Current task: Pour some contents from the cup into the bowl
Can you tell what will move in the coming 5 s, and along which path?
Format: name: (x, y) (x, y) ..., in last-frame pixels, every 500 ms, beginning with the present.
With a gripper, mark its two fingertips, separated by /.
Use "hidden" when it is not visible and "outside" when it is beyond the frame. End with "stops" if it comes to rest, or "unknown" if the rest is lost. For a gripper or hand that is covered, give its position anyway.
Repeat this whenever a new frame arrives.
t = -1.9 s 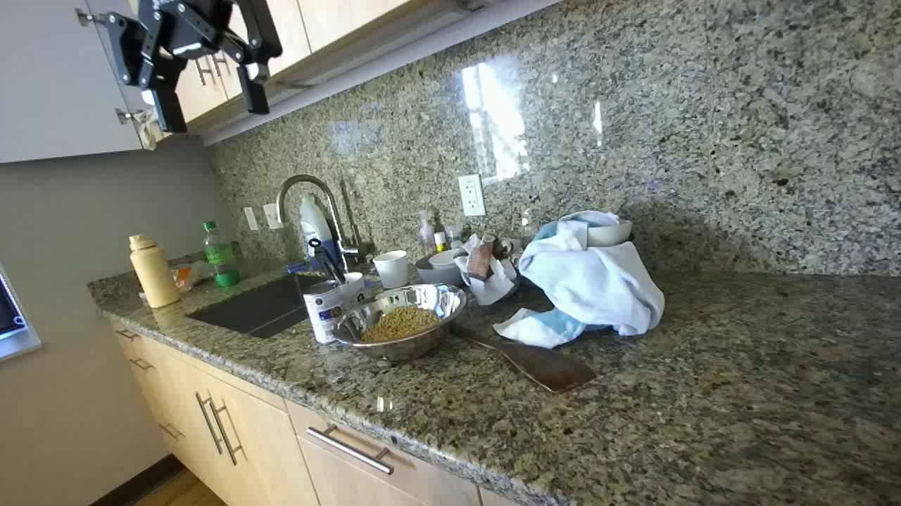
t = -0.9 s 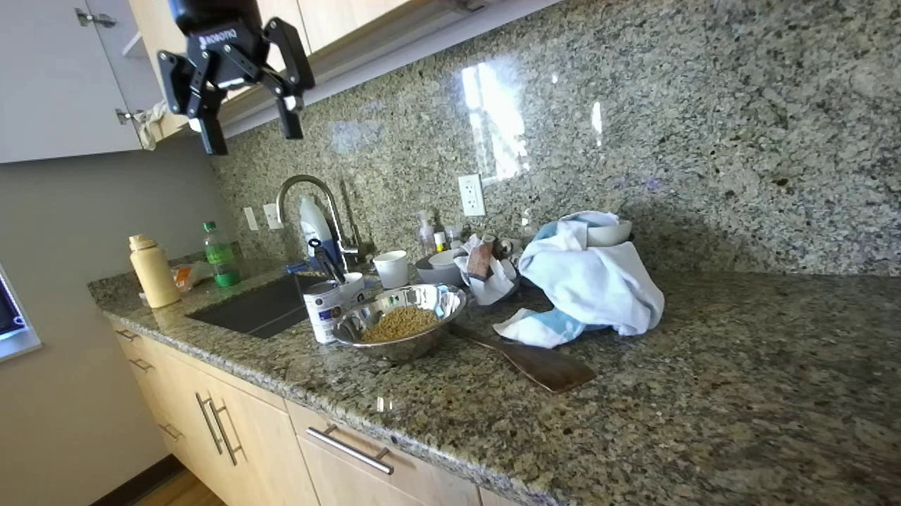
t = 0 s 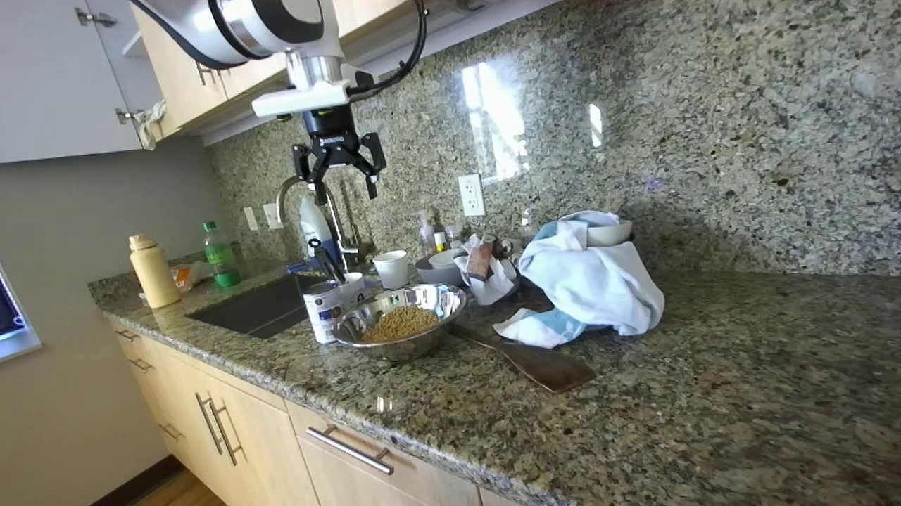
gripper: (373, 197)/(327, 203) (366, 206)/(327, 210) (368, 226)/(335, 224) (369, 238)/(339, 234) (374, 243)/(347, 238) (383, 252)/(362, 244) (381, 248)/(367, 238) (381, 259)/(374, 248) (378, 268)/(375, 256) (384, 266)/(383, 254) (392, 269)/(390, 258)

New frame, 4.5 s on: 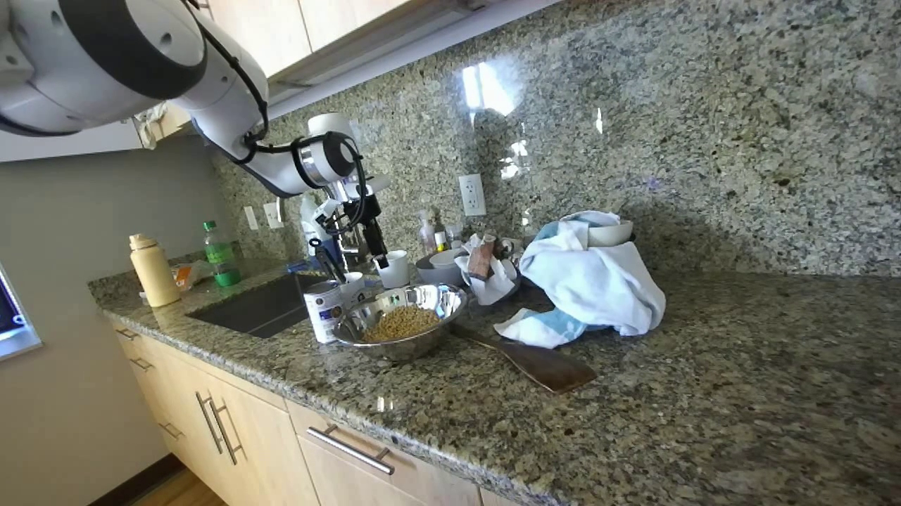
white paper cup with green stripe: (393, 271) (393, 271) (393, 271) (391, 271) (386, 268) (381, 261) (377, 256) (377, 258) (379, 251) (381, 243) (381, 243)
gripper: (385, 266)/(383, 254) (392, 270)/(391, 258) (393, 273)/(392, 264) (392, 272)/(392, 270) (389, 267)/(389, 267) (383, 258)/(383, 258) (379, 255)/(379, 255) (377, 260)/(377, 260) (378, 258)/(378, 257) (377, 240)/(377, 239) (375, 239)/(375, 238)

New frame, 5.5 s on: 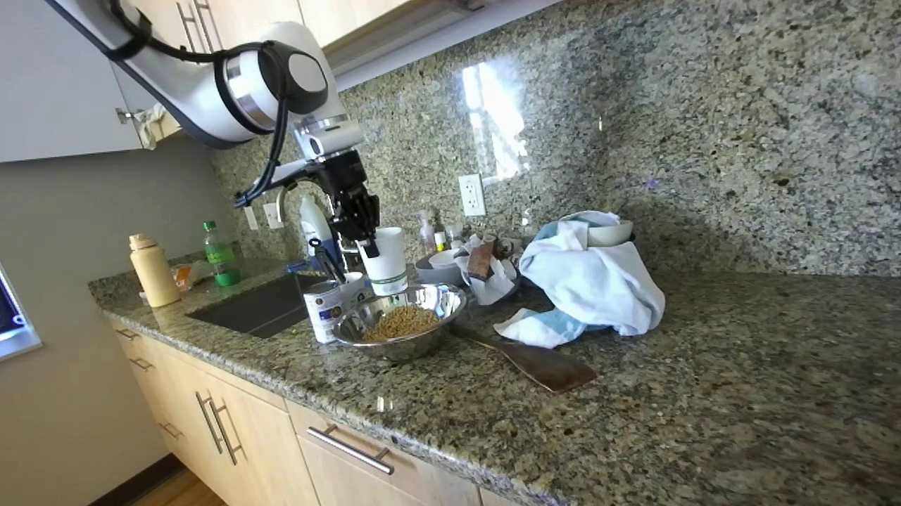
white paper cup with green stripe: (384, 260) (384, 273) (381, 275) (381, 278) (387, 285) (398, 292) (416, 285) (424, 280) (426, 276) (428, 265) (435, 251)
gripper: (375, 254)/(376, 254) (376, 267)/(377, 267) (373, 269)/(373, 269) (373, 271)/(373, 270) (376, 276)/(377, 276) (387, 285)/(388, 284) (406, 274)/(407, 274) (413, 270)/(414, 270) (413, 267)/(413, 267) (411, 255)/(411, 255) (415, 242)/(416, 242)

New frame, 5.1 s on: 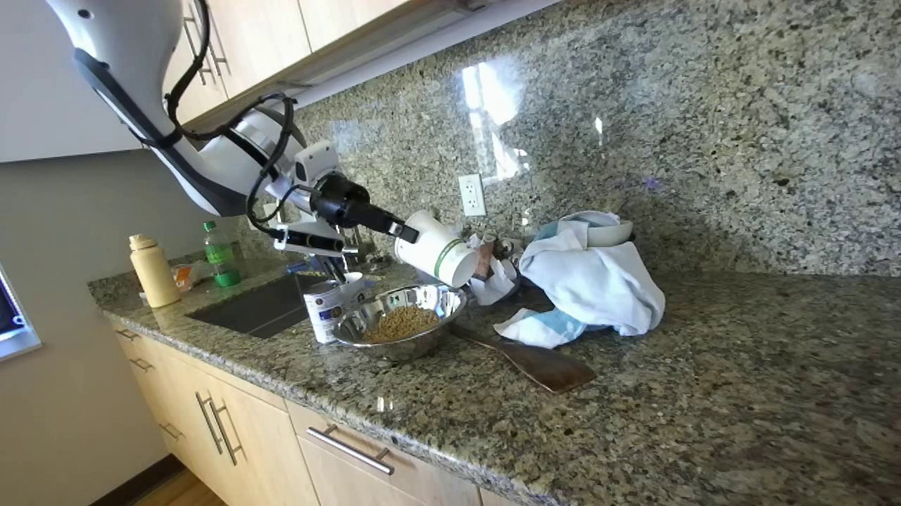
white paper cup with green stripe: (436, 249) (438, 239) (440, 230) (431, 221) (414, 213) (397, 204) (398, 198) (400, 192) (403, 189) (406, 206) (409, 223)
gripper: (416, 240)/(416, 240) (417, 229)/(418, 230) (417, 220)/(418, 221) (409, 211)/(410, 212) (381, 202)/(382, 202) (368, 197)/(369, 197) (373, 192)/(374, 193) (376, 185)/(377, 186) (376, 182)/(377, 183) (378, 187)/(379, 187) (384, 213)/(385, 214)

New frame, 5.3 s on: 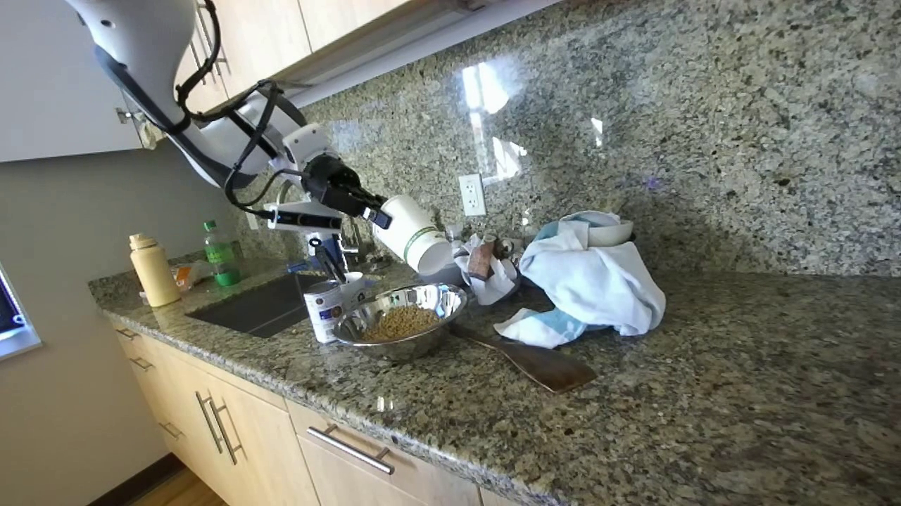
white paper cup with green stripe: (411, 235) (416, 235) (419, 236) (407, 233) (394, 233) (385, 239) (383, 251) (384, 265) (384, 274) (383, 280) (382, 285)
gripper: (389, 226)/(390, 226) (401, 236)/(401, 236) (405, 230)/(406, 230) (394, 231)/(395, 230) (383, 230)/(383, 230) (374, 236)/(375, 235) (374, 251)/(375, 250) (376, 266)/(376, 266) (376, 276)/(377, 276) (368, 285)/(376, 276) (367, 275)/(385, 257)

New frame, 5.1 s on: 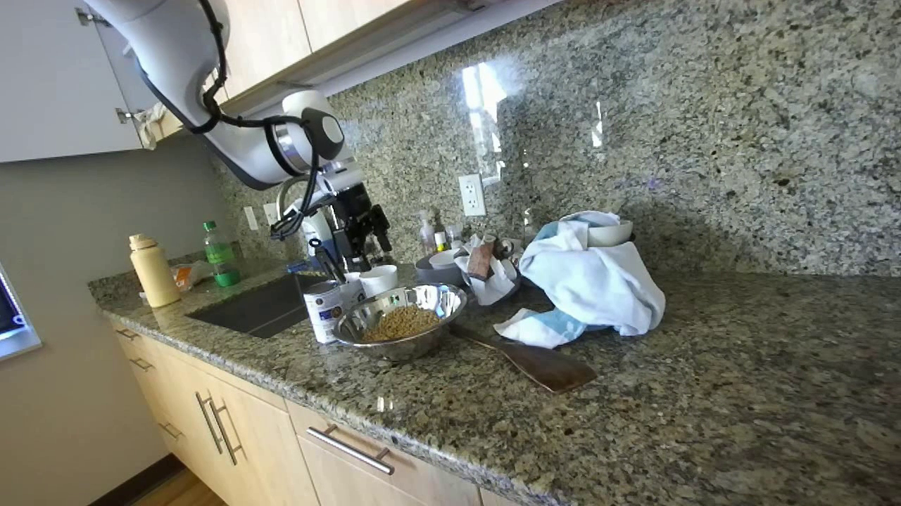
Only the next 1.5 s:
gripper: (369, 269)/(387, 250) (368, 247)/(387, 232) (378, 235)/(391, 225) (387, 248)/(382, 233)

